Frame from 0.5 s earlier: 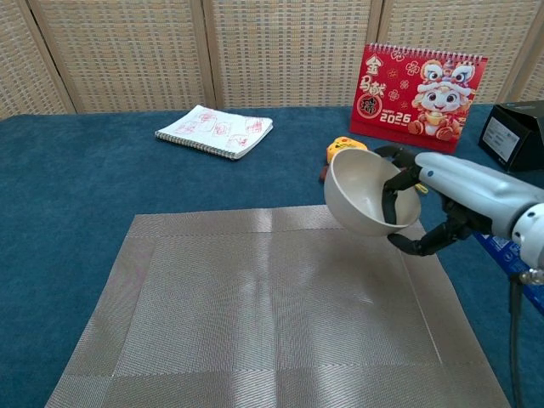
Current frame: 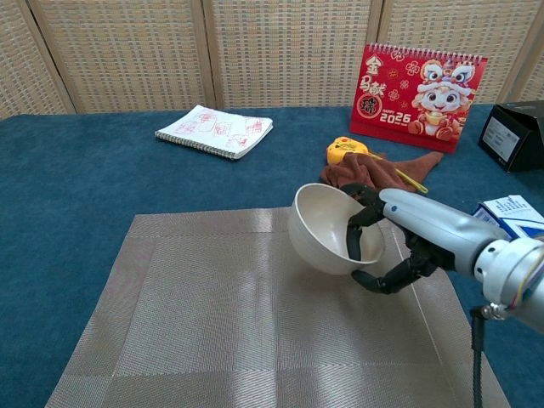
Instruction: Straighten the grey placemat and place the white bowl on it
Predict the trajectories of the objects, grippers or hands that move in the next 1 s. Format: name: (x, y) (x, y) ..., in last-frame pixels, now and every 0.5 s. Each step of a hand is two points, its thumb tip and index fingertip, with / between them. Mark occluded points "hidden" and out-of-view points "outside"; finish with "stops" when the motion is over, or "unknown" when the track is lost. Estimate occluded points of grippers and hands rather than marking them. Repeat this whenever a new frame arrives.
white bowl: (336, 229) (333, 255) (326, 258)
robot hand: (354, 274)/(355, 258) (367, 290)/(359, 258) (402, 271)/(385, 225)

